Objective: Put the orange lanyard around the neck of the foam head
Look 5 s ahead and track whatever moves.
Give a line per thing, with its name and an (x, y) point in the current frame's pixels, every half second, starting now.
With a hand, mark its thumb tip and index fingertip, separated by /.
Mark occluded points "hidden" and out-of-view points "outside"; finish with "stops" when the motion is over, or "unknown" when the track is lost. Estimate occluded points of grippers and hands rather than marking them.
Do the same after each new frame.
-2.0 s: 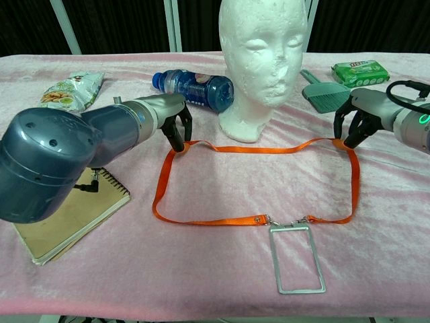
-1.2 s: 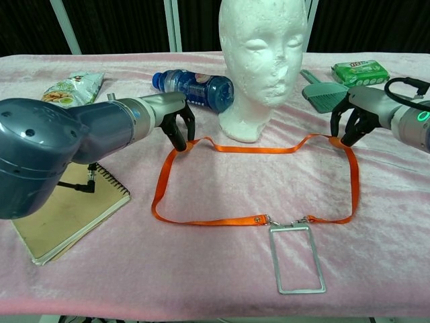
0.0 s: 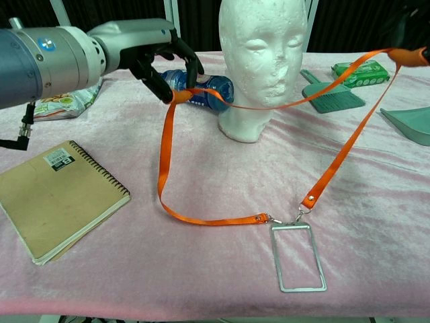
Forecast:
orange lanyard with badge holder: (272, 164) (289, 91) (265, 72) (254, 64) (244, 61) (239, 71) (240, 82) (247, 106) stops
left robot hand: (191, 94)/(190, 88) (192, 17)/(190, 11) outside outside outside (163, 0)/(161, 0) (169, 26)/(167, 22) (181, 59)/(172, 27) (176, 24)/(168, 4) (147, 3)/(141, 0) outside
right robot hand: (390, 54)/(395, 47) outside outside outside outside outside outside (307, 1)/(310, 0) outside outside outside

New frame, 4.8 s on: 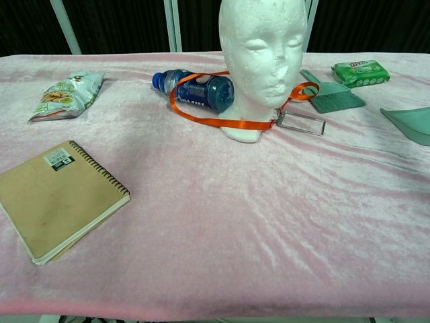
orange lanyard with badge holder: (247, 106) (247, 106) (247, 106) (247, 106) (247, 106) (247, 106) (248, 106) (250, 108) (252, 110) (254, 113) (257, 118)
right robot hand: outside (429, 104)/(411, 84) (383, 115)/(363, 104) (343, 126)/(323, 121) (335, 132)/(316, 129) (333, 131)/(316, 131) (335, 133)/(318, 135) (340, 138)/(323, 140) (344, 143)/(326, 144) (341, 150)/(323, 151) (340, 159)/(319, 162)

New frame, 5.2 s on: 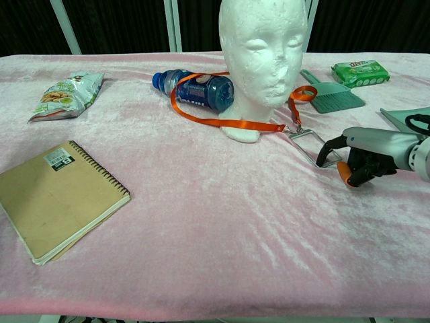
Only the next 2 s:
orange lanyard with badge holder: (257, 119) (262, 126) (275, 141) stops
right robot hand: (340, 163)/(319, 166) (345, 177)/(324, 182) (349, 196)/(341, 217) (353, 213)/(333, 221) outside

